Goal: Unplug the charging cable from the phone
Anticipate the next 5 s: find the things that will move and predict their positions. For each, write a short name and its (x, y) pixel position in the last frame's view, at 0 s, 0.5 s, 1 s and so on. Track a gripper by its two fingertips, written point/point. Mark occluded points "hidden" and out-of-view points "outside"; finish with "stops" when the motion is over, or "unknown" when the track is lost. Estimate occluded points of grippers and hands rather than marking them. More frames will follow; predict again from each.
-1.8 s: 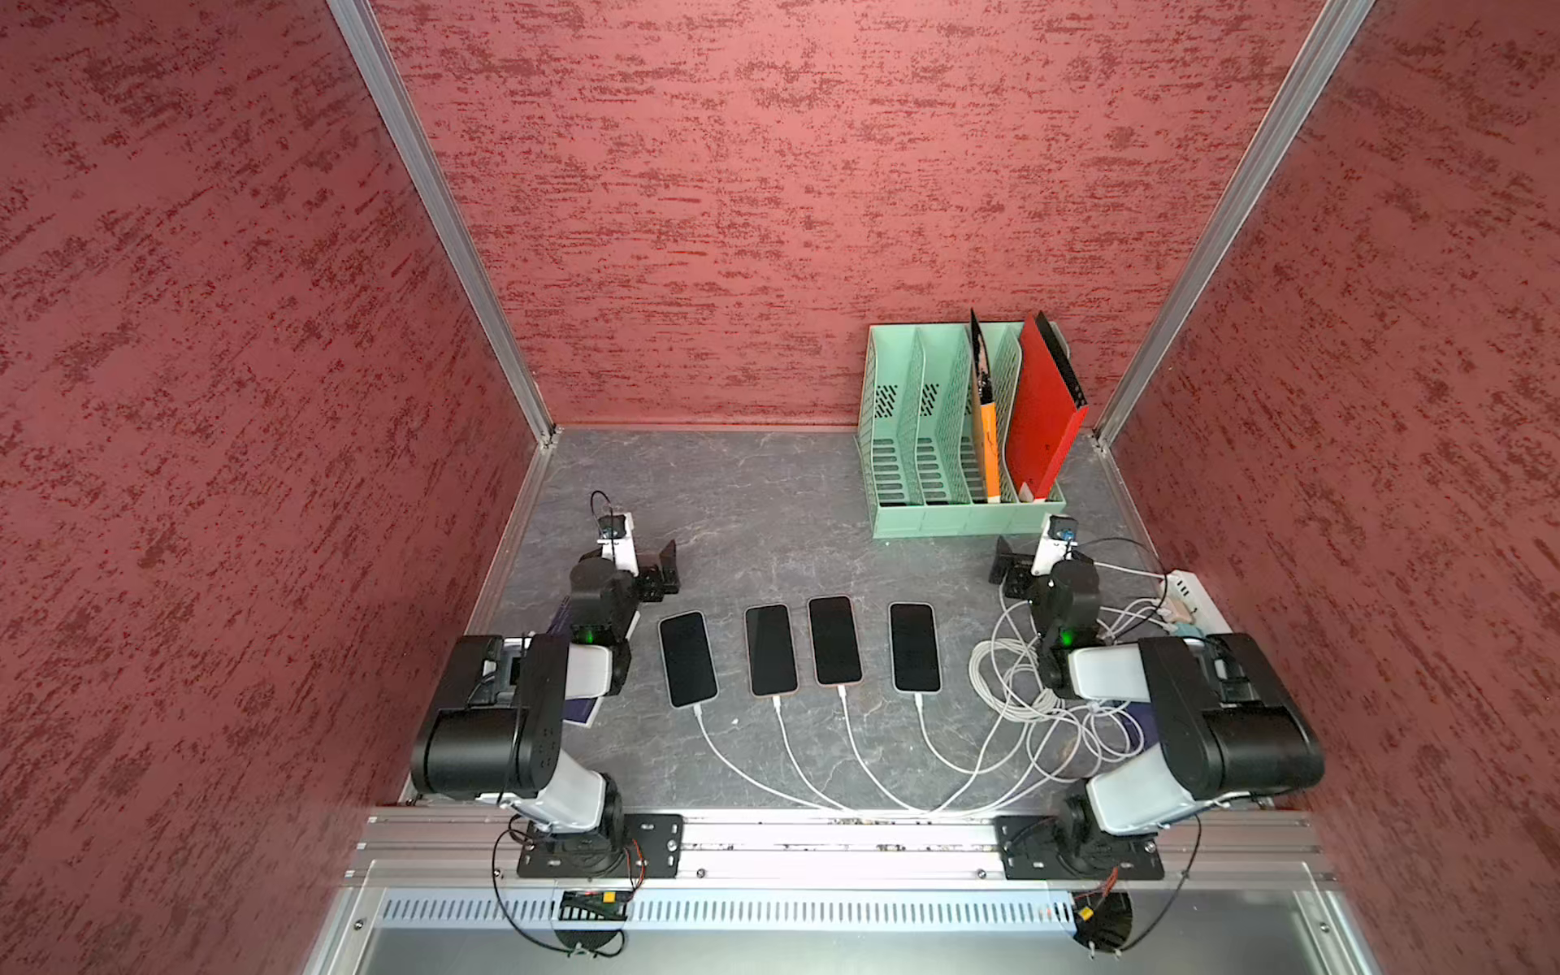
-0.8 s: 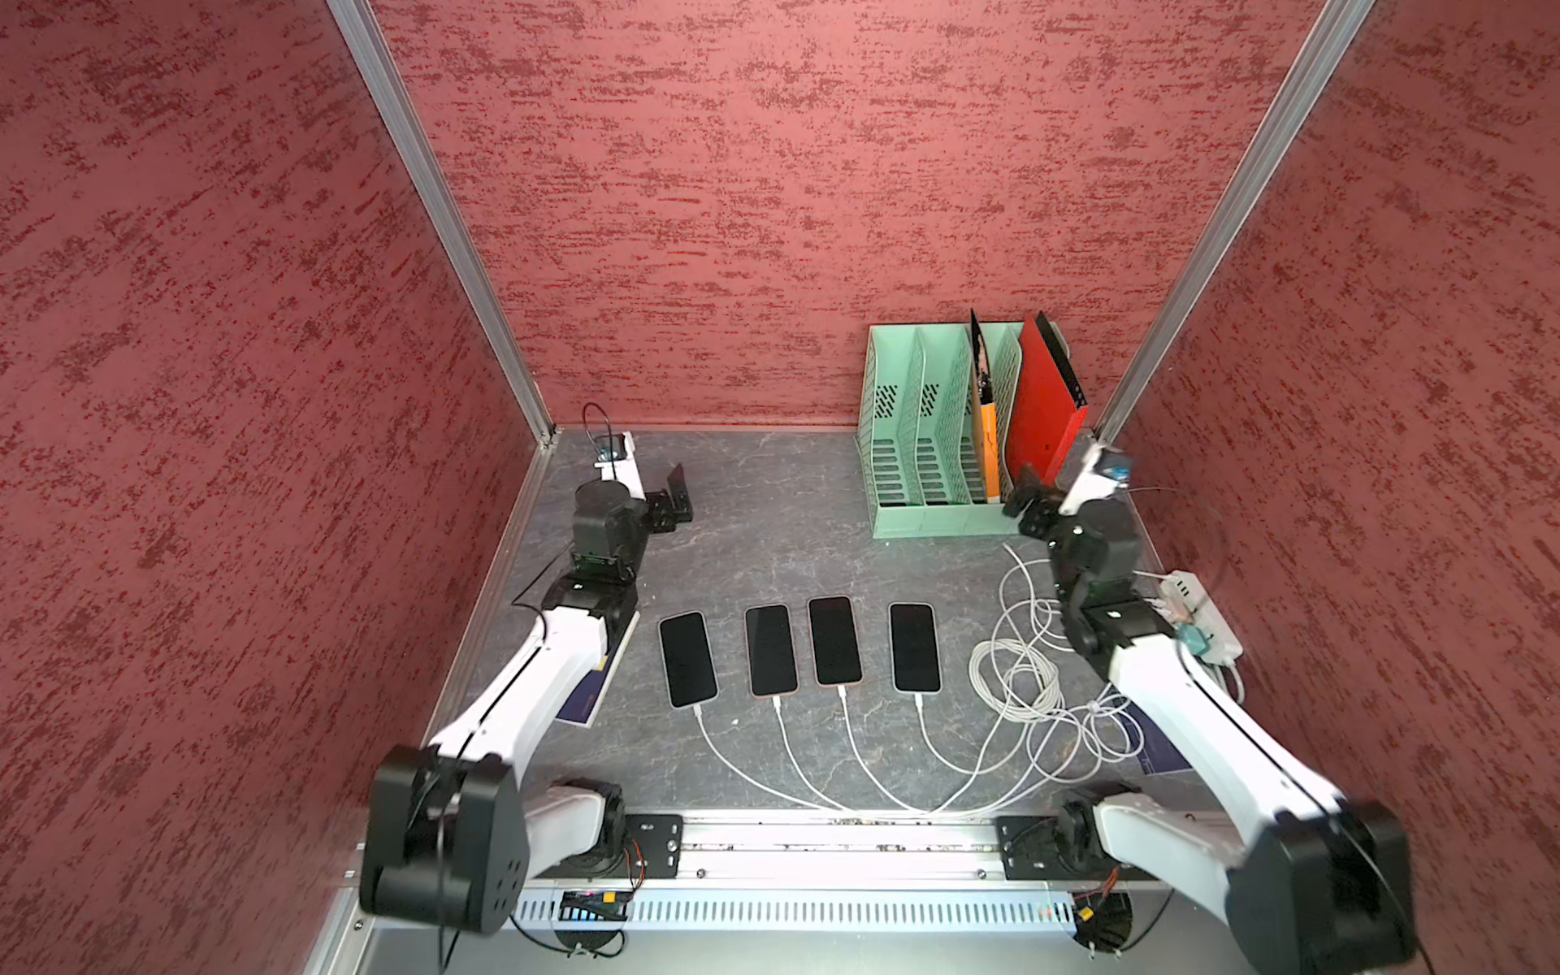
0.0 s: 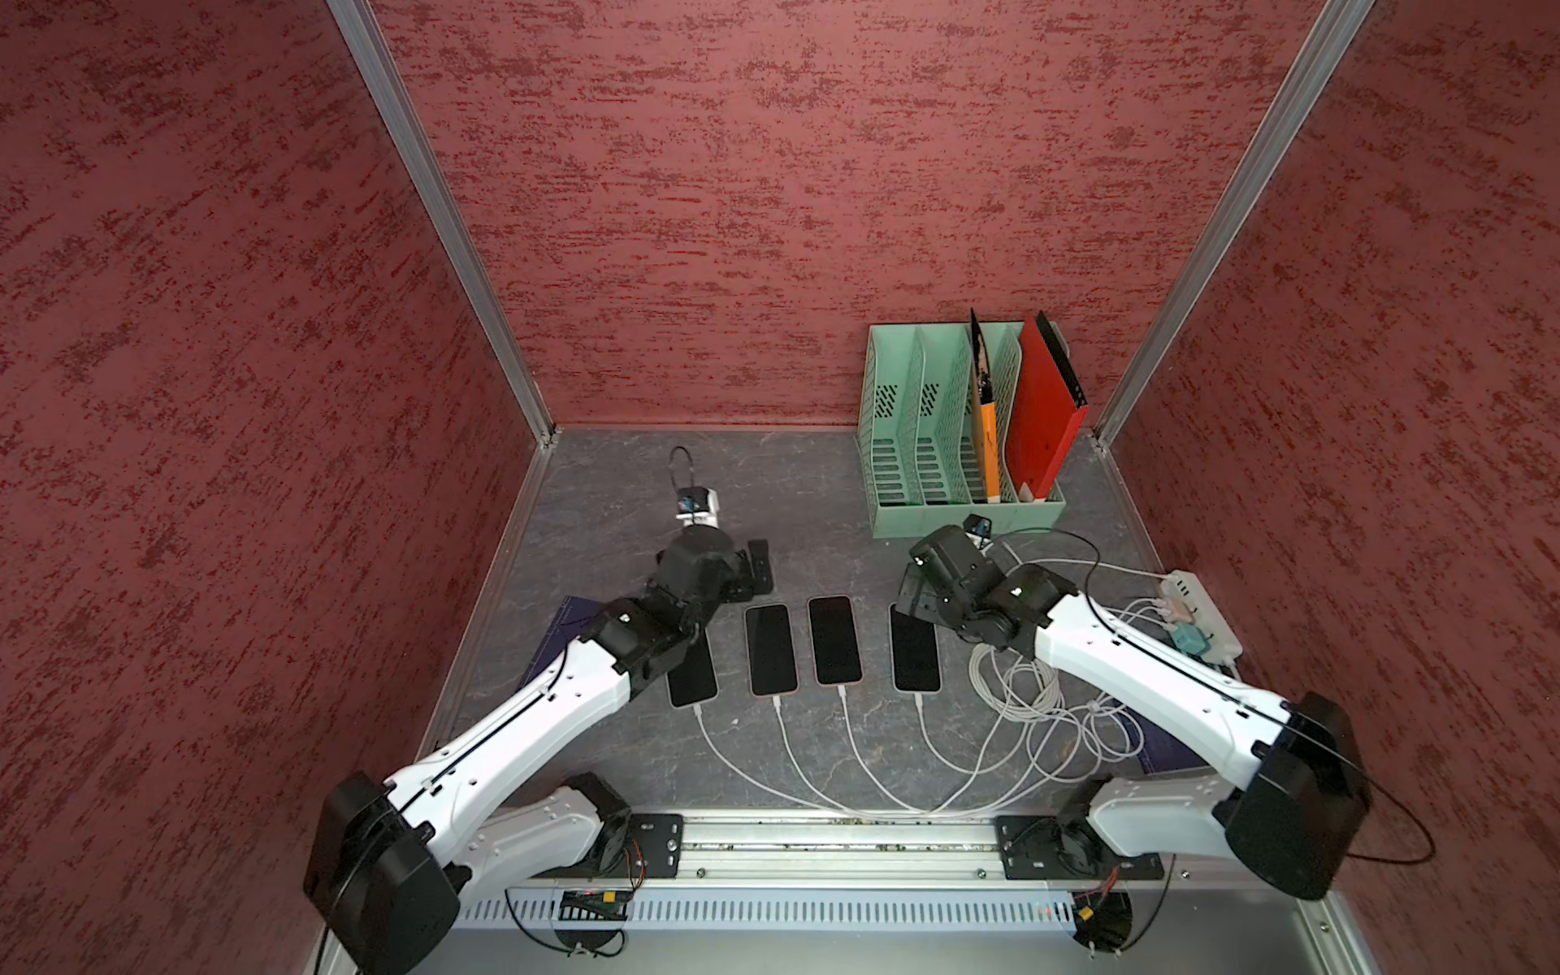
robot's left gripper: (704, 551)/(767, 546) (735, 592)/(795, 594) (779, 612)/(838, 623) (769, 616)/(830, 620) (760, 614)/(821, 613) (763, 621)/(824, 623) (760, 626)/(820, 627) (758, 624)/(819, 626) (778, 633)/(837, 638) (851, 659)/(902, 676) (908, 688)/(931, 699)
robot's right gripper: (909, 587)/(971, 606) (885, 610)/(945, 623) (882, 627)/(942, 639) (887, 645)/(947, 653) (887, 646)/(946, 652) (882, 652)/(938, 654) (884, 653)/(937, 654) (884, 653)/(936, 655) (886, 653)/(934, 655) (898, 644)/(946, 649) (904, 629)/(951, 638)

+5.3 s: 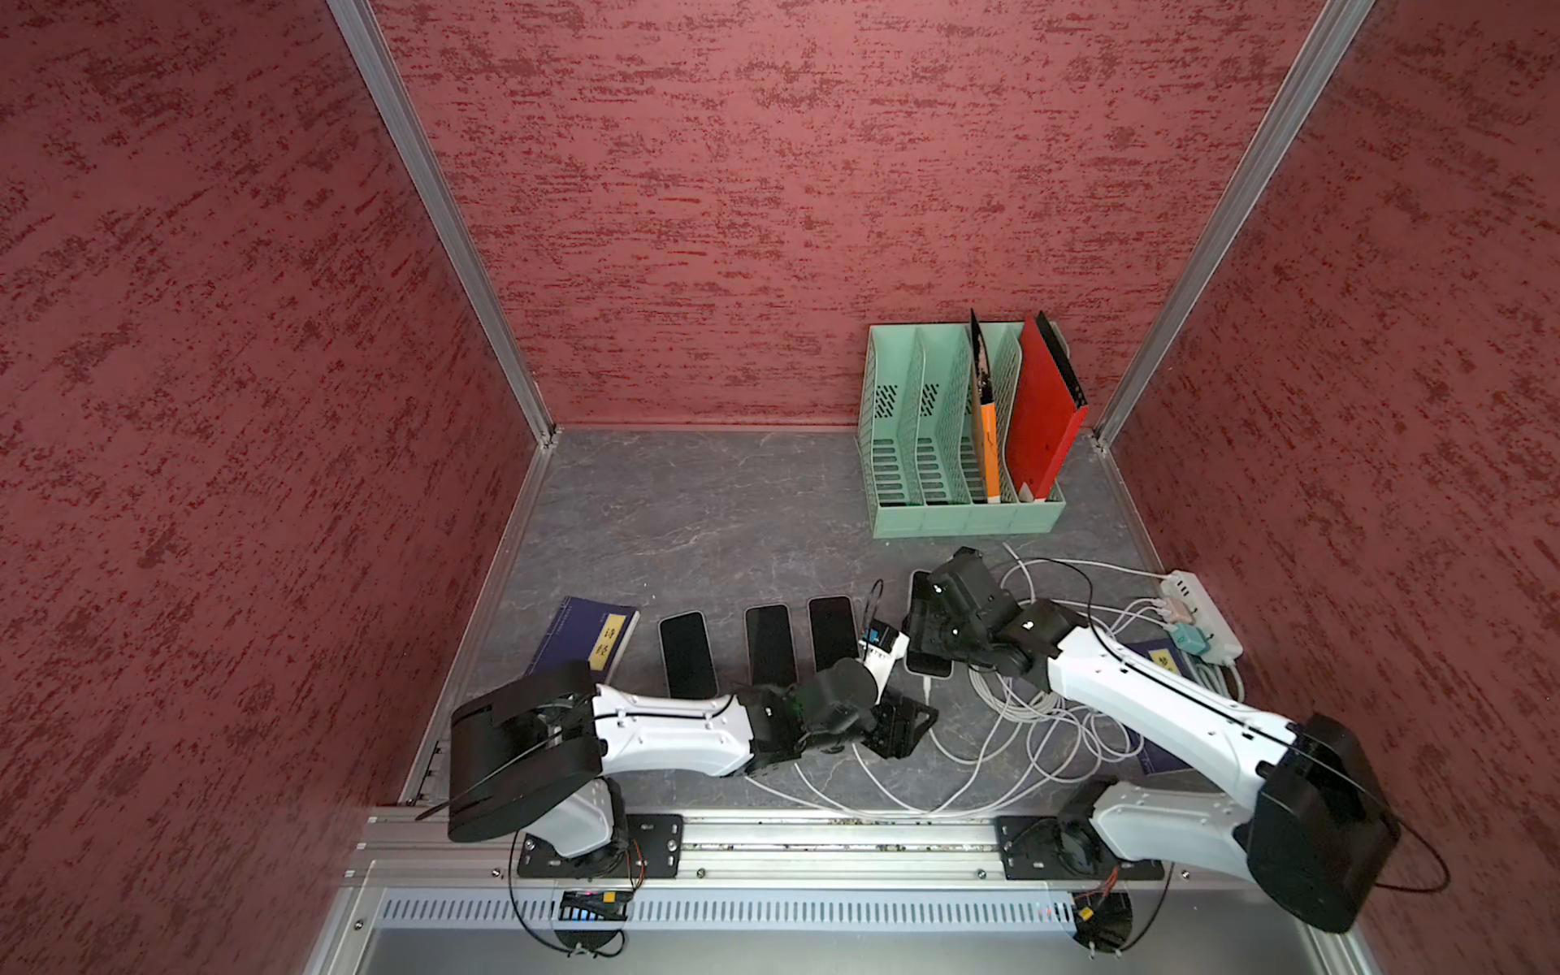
black phone with white edge: (929, 624) (933, 621) (938, 617) (945, 616) (954, 608) (958, 592) (951, 601) (936, 625) (921, 643) stops
robot's left gripper: (902, 698)/(937, 717) (917, 700)/(945, 714) (911, 703)/(937, 715) (927, 706)/(936, 709) (934, 702)/(938, 703) (944, 712)/(948, 715) (901, 673)/(949, 705) (774, 602)/(828, 609) (772, 632)/(827, 636) (799, 632)/(861, 635) (810, 642)/(872, 639)
robot's right gripper: (905, 624)/(952, 635) (911, 624)/(958, 638) (917, 616)/(962, 635) (922, 610)/(964, 632) (929, 603)/(971, 626) (935, 588)/(978, 607) (933, 596)/(979, 613) (911, 633)/(959, 641) (888, 644)/(946, 648) (903, 611)/(965, 621) (948, 606)/(1009, 628)

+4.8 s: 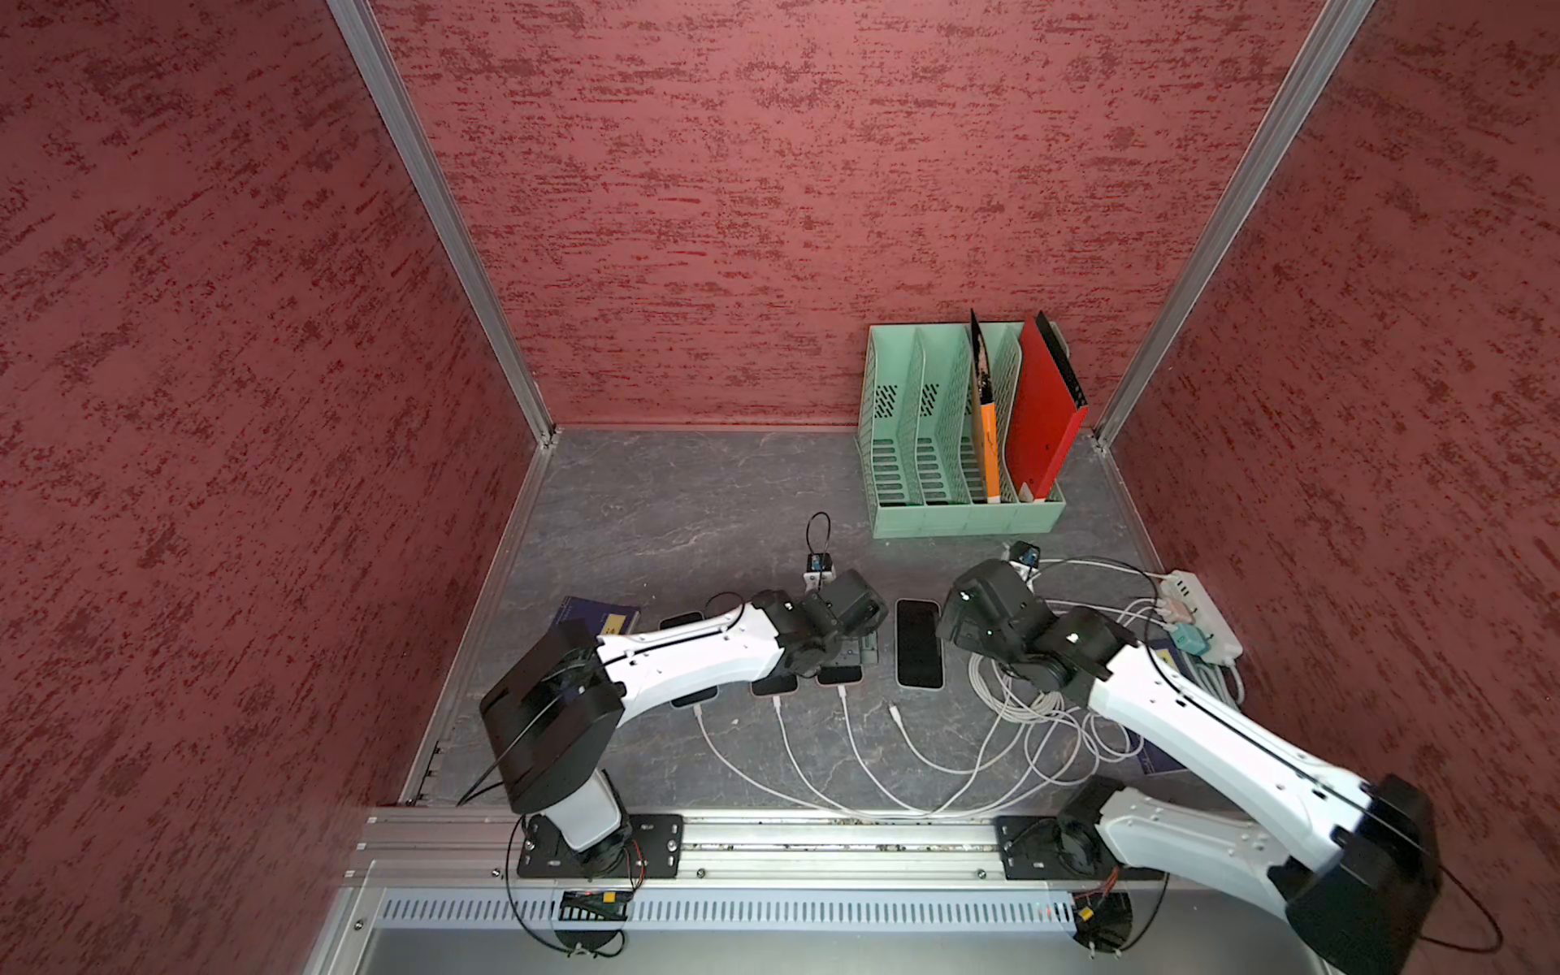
robot's left gripper: (805, 641)/(867, 640) (818, 638)/(874, 634) (832, 622)/(883, 612) (845, 618)/(886, 599) (853, 592)/(915, 588) (811, 627)/(872, 622) (810, 644)/(869, 638) (807, 649)/(864, 644) (812, 649)/(859, 644) (823, 647)/(871, 642) (832, 631)/(880, 624)
robot's right gripper: (949, 608)/(1013, 630) (946, 606)/(1006, 627) (955, 603)/(1014, 624) (953, 602)/(1012, 624) (953, 608)/(1013, 631) (964, 613)/(1024, 637) (958, 615)/(1017, 639) (959, 614)/(1017, 638) (947, 623)/(1002, 644) (887, 661)/(928, 665) (863, 689)/(885, 689)

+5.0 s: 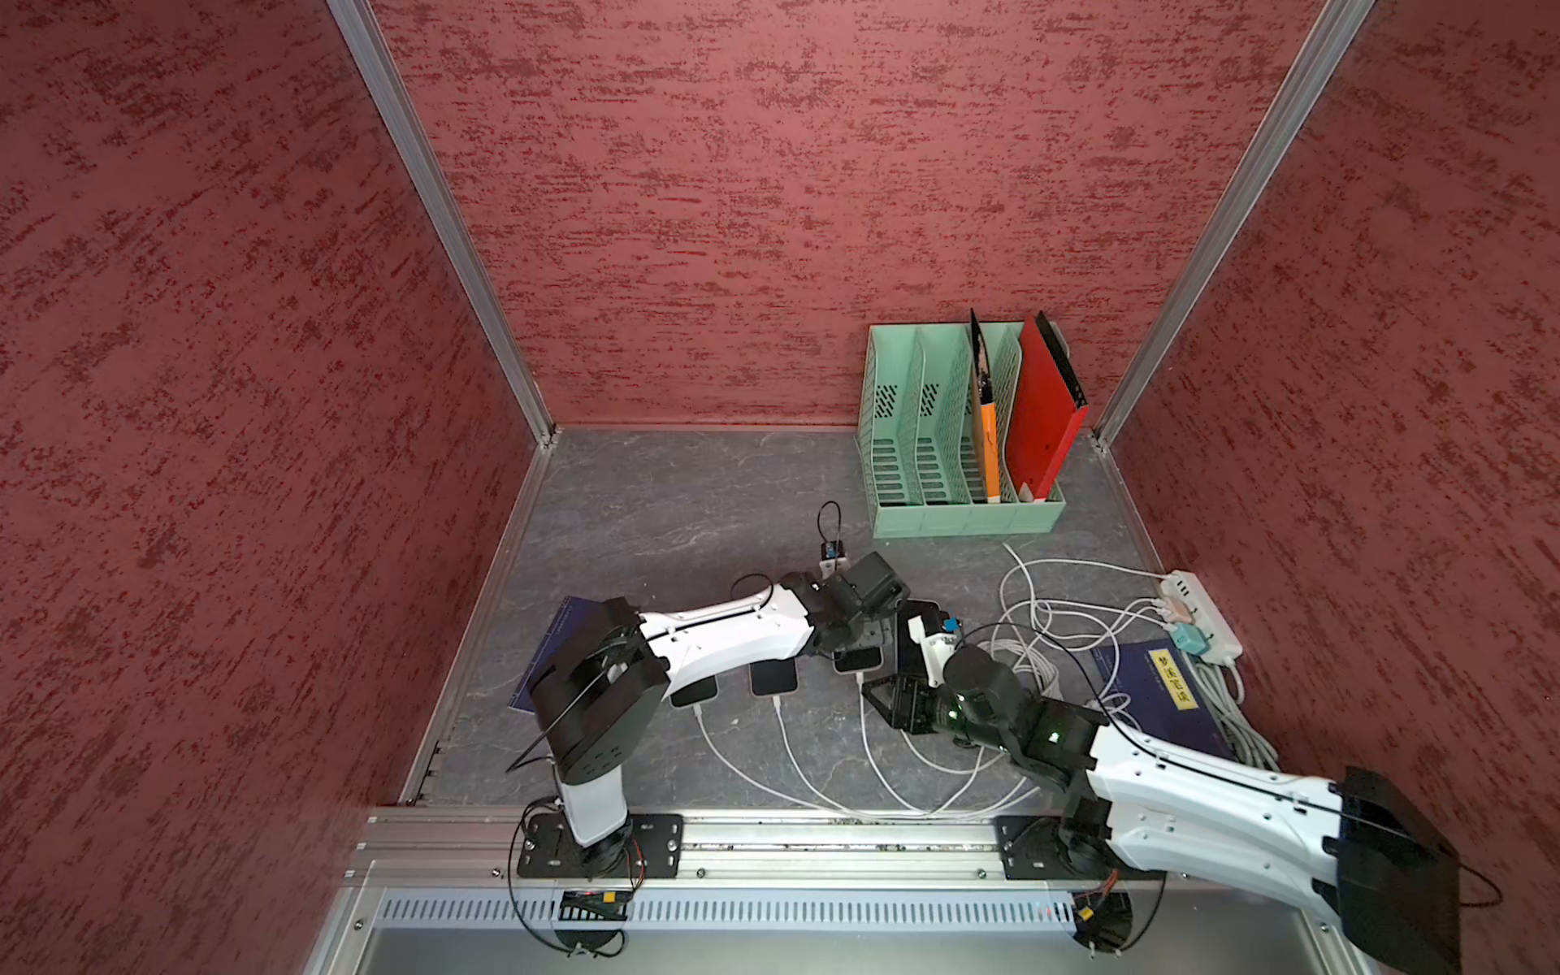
black phone with pink edge: (853, 624) (860, 609) (859, 604) (855, 598) (852, 592) (851, 585) (845, 593) (841, 618) (839, 634) stops
robot's left gripper: (832, 631)/(880, 624) (839, 618)/(888, 609) (836, 616)/(885, 608) (833, 611)/(882, 603) (827, 604)/(877, 597) (834, 593)/(884, 586) (804, 602)/(852, 591) (816, 626)/(863, 624) (811, 642)/(858, 643) (815, 648)/(873, 649) (813, 596)/(880, 597)
robot's right gripper: (863, 689)/(885, 689) (859, 690)/(878, 691) (861, 688)/(866, 688) (859, 687)/(862, 686) (854, 682)/(857, 681) (858, 691)/(860, 691) (845, 696)/(877, 689) (895, 650)/(938, 655) (910, 651)/(953, 660) stops

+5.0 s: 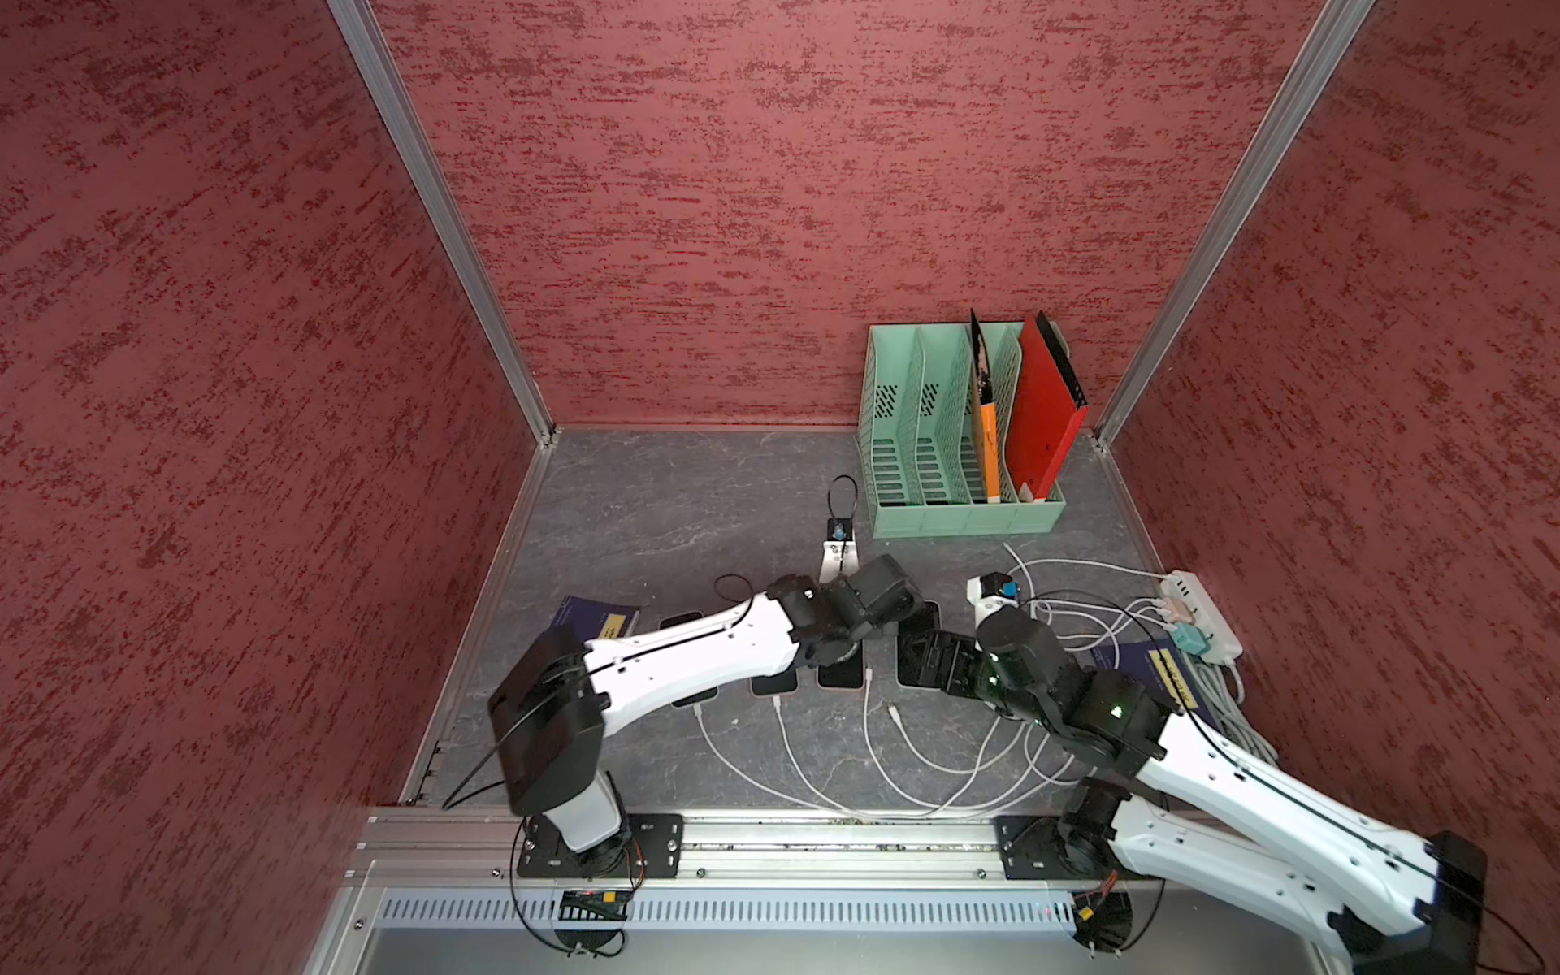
robot's left gripper: (813, 596)/(880, 597) (701, 593)/(763, 578) (718, 602)/(774, 589) (716, 628)/(778, 628) (733, 646)/(798, 647) (734, 650)/(795, 642) (742, 651)/(801, 639) (741, 658)/(798, 646) (749, 658)/(799, 649) (751, 657)/(798, 648) (754, 641)/(802, 630)
robot's right gripper: (905, 644)/(957, 653) (871, 628)/(935, 632) (900, 610)/(960, 628) (896, 619)/(952, 639) (875, 616)/(931, 634) (855, 622)/(910, 633) (854, 622)/(906, 632) (854, 624)/(906, 634) (853, 625)/(905, 634) (847, 626)/(898, 634) (790, 692)/(844, 673)

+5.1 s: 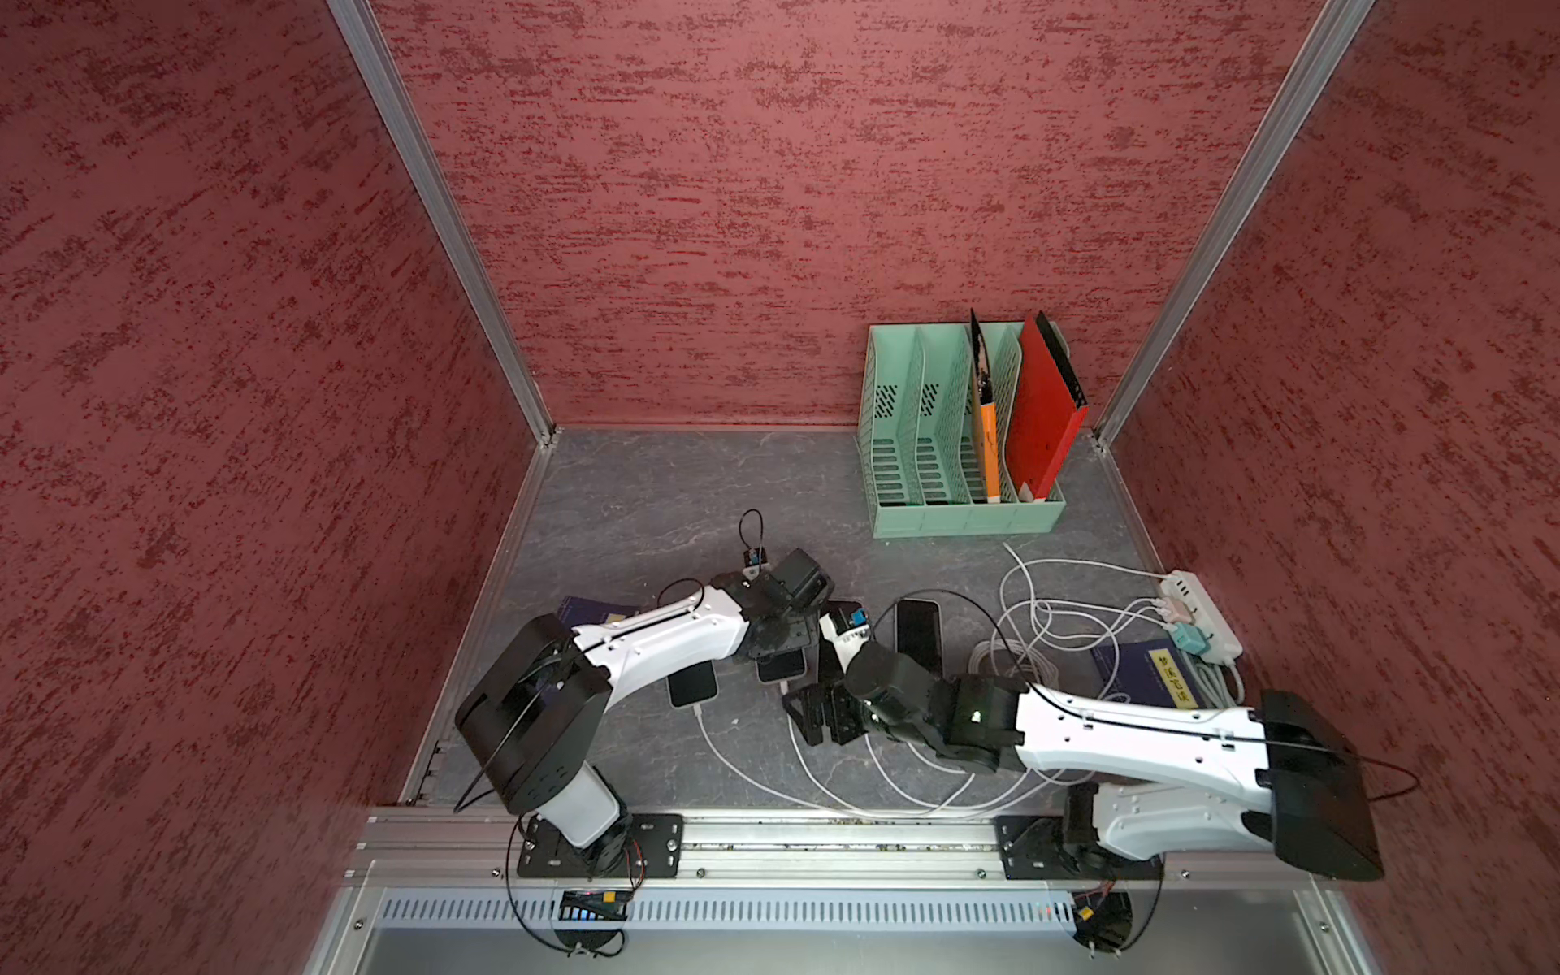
black phone with pink edge: (778, 634) (778, 622) (779, 616) (778, 609) stops
robot's left gripper: (754, 640)/(802, 629) (752, 629)/(800, 616) (759, 622)/(807, 610) (753, 616)/(801, 603) stops
robot's right gripper: (785, 699)/(839, 676) (792, 684)/(838, 670) (772, 696)/(811, 684) (780, 700)/(804, 694) (785, 701)/(800, 697) (782, 699)/(792, 696) stops

